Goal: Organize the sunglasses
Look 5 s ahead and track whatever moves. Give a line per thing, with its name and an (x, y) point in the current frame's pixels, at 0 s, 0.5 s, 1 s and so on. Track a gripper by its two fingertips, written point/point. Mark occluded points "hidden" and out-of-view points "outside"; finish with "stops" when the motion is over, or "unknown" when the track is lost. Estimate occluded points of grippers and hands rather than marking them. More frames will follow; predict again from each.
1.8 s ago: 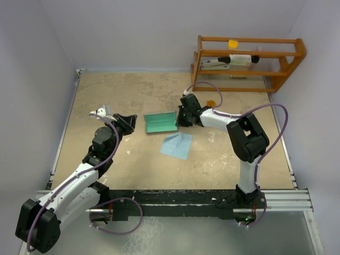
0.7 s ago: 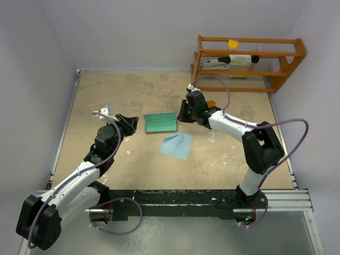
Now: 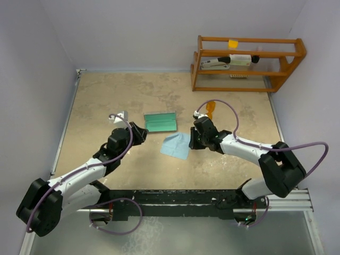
light blue cloth: (176, 146) (176, 146) (176, 146) (175, 147) (179, 152) (181, 155) stops
robot's left gripper: (145, 131)/(147, 130) (146, 132)/(149, 132) (146, 133)/(148, 132) (146, 133)/(148, 133) (146, 133)/(148, 133) (148, 135)/(150, 135) (160, 135)/(164, 136) (168, 140)/(171, 141) (171, 139)/(174, 140) (173, 139)/(176, 140) (173, 139)/(177, 140)
robot's right gripper: (190, 145)/(192, 145) (185, 152)/(187, 151) (183, 151)/(186, 151) (182, 152)/(182, 152) (188, 161)/(188, 161) (189, 164)/(191, 164) (191, 158)/(194, 158) (196, 157)/(198, 157) stops

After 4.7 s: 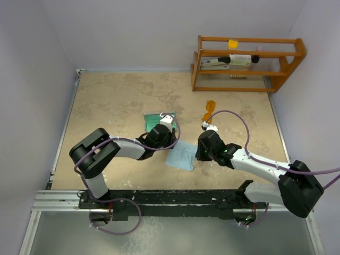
robot's right gripper: (196, 155)/(199, 155) (196, 156)/(198, 156) (196, 155)/(199, 155) (198, 149)/(200, 149) (194, 145)/(196, 146) (196, 146)/(196, 146) (195, 141)/(195, 141) stops

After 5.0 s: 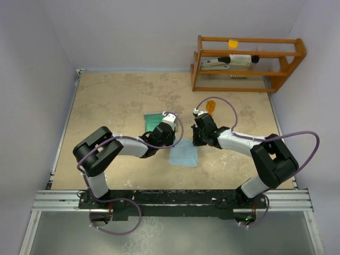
robot's left gripper: (174, 138)/(175, 138) (174, 138)/(175, 138) (173, 142)/(174, 142) (174, 143)/(174, 143) (175, 144)/(175, 144) (173, 144)/(176, 145) stops

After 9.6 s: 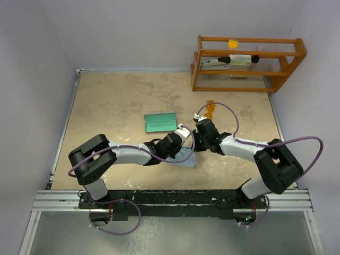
robot's left gripper: (174, 146)/(176, 148) (172, 145)/(175, 147) (172, 144)/(175, 146) (174, 144)/(175, 145) (174, 144)/(174, 144) (173, 141)/(174, 141) (174, 144)/(174, 145) (171, 146)/(171, 146) (171, 149)/(171, 149) (171, 152)/(171, 152) (171, 153)/(172, 153)
robot's right gripper: (192, 148)/(192, 148) (192, 148)/(192, 148) (192, 148)/(192, 148) (192, 148)/(192, 148) (191, 148)/(191, 148) (192, 144)/(192, 144) (191, 144)/(191, 144) (191, 150)/(191, 150) (191, 152)/(191, 152) (191, 153)/(191, 153) (191, 155)/(191, 155)

